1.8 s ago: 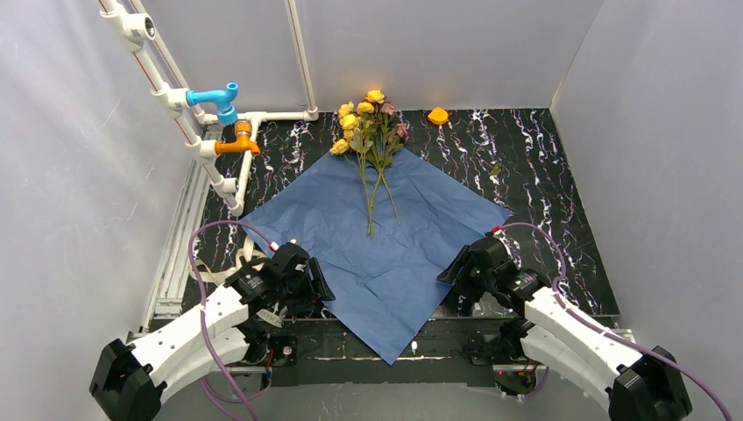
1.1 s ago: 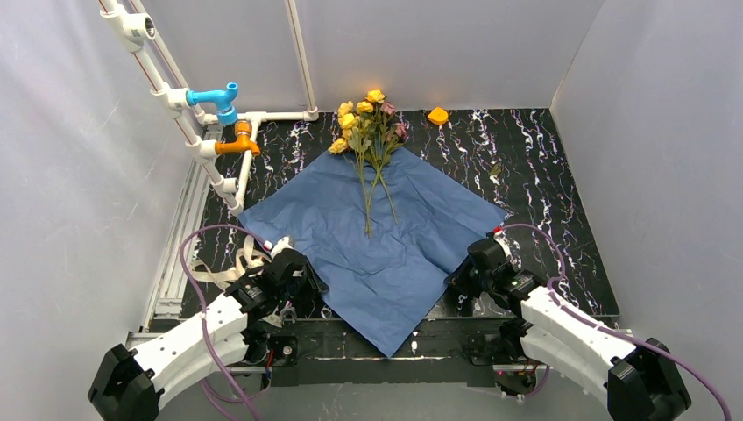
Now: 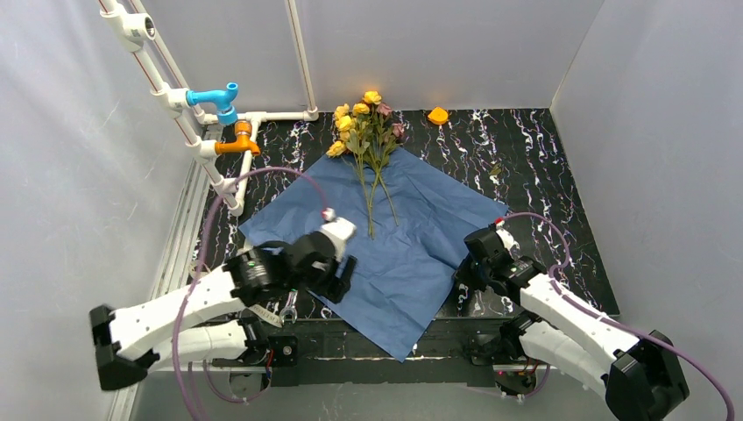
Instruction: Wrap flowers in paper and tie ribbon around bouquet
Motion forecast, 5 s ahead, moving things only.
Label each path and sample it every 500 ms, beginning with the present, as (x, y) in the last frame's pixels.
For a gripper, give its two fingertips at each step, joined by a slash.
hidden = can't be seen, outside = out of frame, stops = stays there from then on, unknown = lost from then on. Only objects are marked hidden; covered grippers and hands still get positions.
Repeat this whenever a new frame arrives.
robot's left gripper: (328, 273)/(350, 287) (364, 302)/(361, 333) (380, 323)/(373, 351) (385, 329)/(380, 350) (388, 340)/(387, 341) (391, 340)/(390, 341) (390, 333)/(390, 334) (385, 321)/(385, 323) (381, 313)/(381, 314) (371, 284)/(371, 285) (369, 255)/(370, 256)
robot's right gripper: (455, 275)/(455, 275) (458, 280)/(458, 280) (458, 279)/(458, 279) (459, 279)/(459, 279) (459, 280)/(459, 280) (448, 264)/(476, 274) (402, 266)/(402, 266) (378, 289)/(378, 289) (364, 272)/(364, 272) (379, 260)/(384, 259) (413, 222)/(439, 218)

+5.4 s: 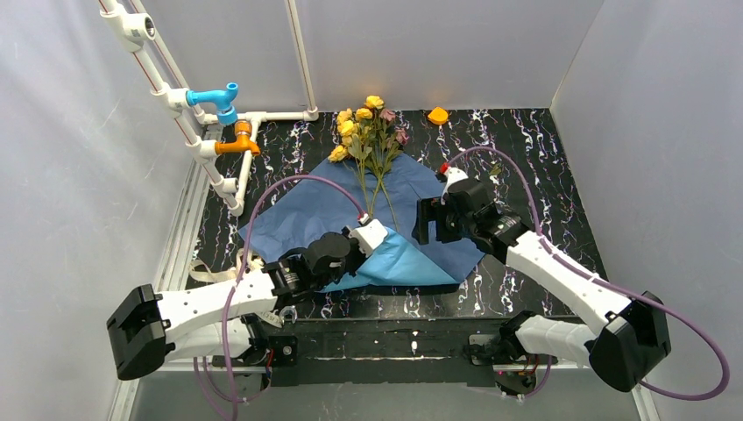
blue wrapping paper: (374, 226) (373, 224) (373, 222) (373, 221) (372, 219) (371, 230) (372, 243) stops
robot's left gripper: (368, 243)/(369, 244) (365, 230)/(366, 232) (362, 228)/(363, 229) (361, 222)/(362, 223) (342, 208)/(367, 224) (299, 248)/(327, 246) (291, 275)/(314, 263) (305, 262)/(327, 259) (307, 258)/(327, 258) (310, 258)/(325, 257) (324, 268)/(330, 267)
robot's right gripper: (413, 233)/(441, 228) (403, 248)/(429, 242) (405, 254)/(426, 250) (411, 244)/(412, 244) (408, 235)/(408, 235) (411, 225)/(411, 225) (404, 239)/(428, 235) (425, 269)/(447, 287) (421, 300)/(443, 319) (415, 312)/(422, 319) (423, 303)/(423, 303)

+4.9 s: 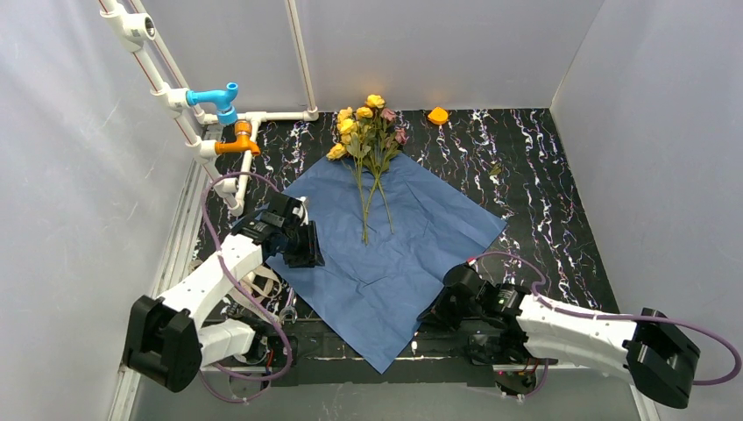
blue wrapping paper: (373, 247) (375, 243) (377, 240) (377, 236) (375, 231) stops
robot's left gripper: (315, 265)/(324, 263) (334, 277)/(341, 276) (322, 271)/(339, 270) (301, 238)/(332, 255) (314, 250)/(325, 287) (322, 265)/(322, 303) (329, 265)/(328, 283) (329, 275)/(329, 276) (330, 281)/(330, 283) stops
robot's right gripper: (420, 316)/(420, 316) (433, 300)/(433, 300) (437, 296)/(437, 296) (425, 274)/(425, 274) (426, 269)/(426, 269) (427, 266)/(427, 266) (424, 264)/(424, 264) (423, 260)/(439, 279) (400, 239)/(415, 238) (360, 278)/(363, 277) (406, 265)/(408, 265)

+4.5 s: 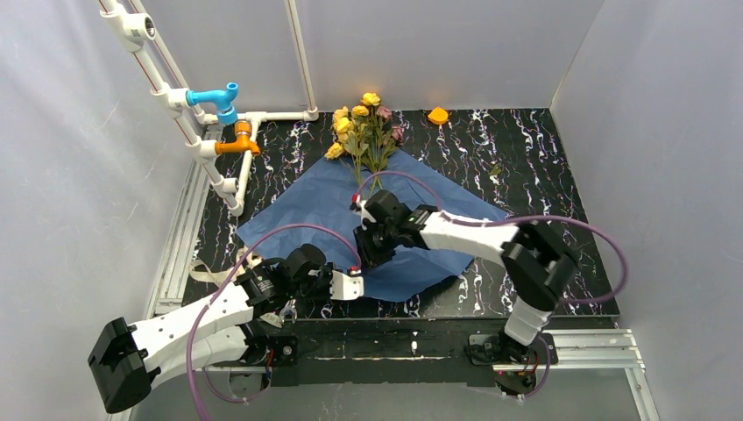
robot's left gripper: (331, 280)/(331, 281) (330, 280)/(330, 282) (329, 281)/(330, 282) (330, 275)/(330, 276) (330, 274)/(330, 275) (329, 271)/(330, 272) (330, 271)/(331, 272) (331, 271)/(332, 272) (330, 271)/(331, 272) (318, 244)/(338, 269) (334, 238)/(350, 239)
robot's right gripper: (358, 271)/(361, 269) (398, 265)/(401, 265) (433, 264)/(435, 264) (418, 224)/(444, 218) (403, 235)/(421, 221) (401, 234)/(415, 216) (397, 244)/(411, 228) (402, 240)/(420, 225) (402, 241)/(402, 241) (392, 223)/(392, 223) (382, 227)/(382, 227)

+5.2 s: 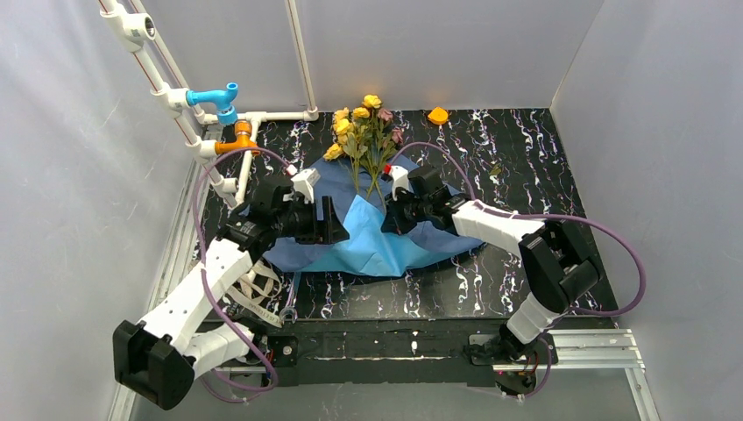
robot's left gripper: (328, 235)/(348, 235) (317, 242)/(330, 239) (341, 246)/(350, 245) (324, 258)/(339, 257) (304, 254)/(327, 254) (293, 243)/(316, 241) (340, 258)/(347, 256) (352, 271)/(358, 270) (360, 270)/(364, 269) stops
robot's right gripper: (382, 228)/(382, 228) (387, 230)/(387, 230) (386, 228)/(386, 228) (389, 221)/(389, 221) (391, 219)/(391, 219) (390, 219)/(390, 219) (389, 220)/(389, 220) (389, 220)/(389, 220) (388, 221)/(410, 213) (403, 237)/(406, 237) (429, 251)/(429, 251)

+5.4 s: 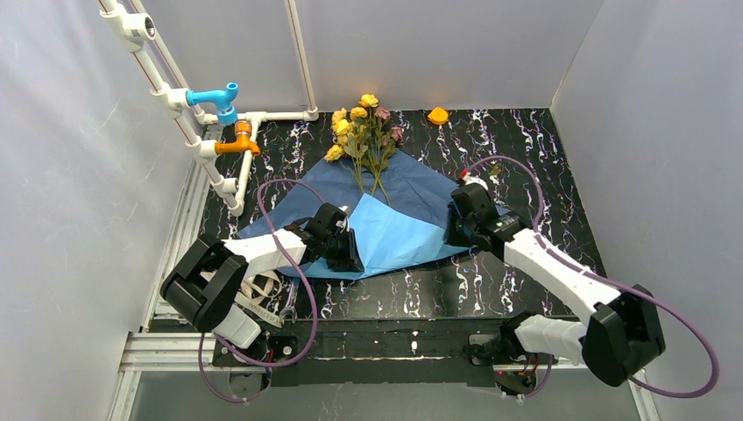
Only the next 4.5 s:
robot's left gripper: (359, 270)/(363, 269) (358, 271)/(361, 270) (320, 284)/(325, 283) (313, 271)/(316, 271) (354, 274)/(356, 274) (354, 276)/(355, 276) (354, 276)/(356, 276) (355, 277)/(356, 277) (366, 273)/(368, 273) (403, 252)/(405, 252)
robot's right gripper: (443, 238)/(448, 238) (398, 261)/(399, 261) (406, 255)/(407, 255) (408, 255)/(409, 255) (409, 257)/(411, 257) (431, 259)/(435, 259) (458, 254)/(462, 254) (472, 239)/(490, 245) (457, 247)/(475, 261) (452, 251)/(465, 264)

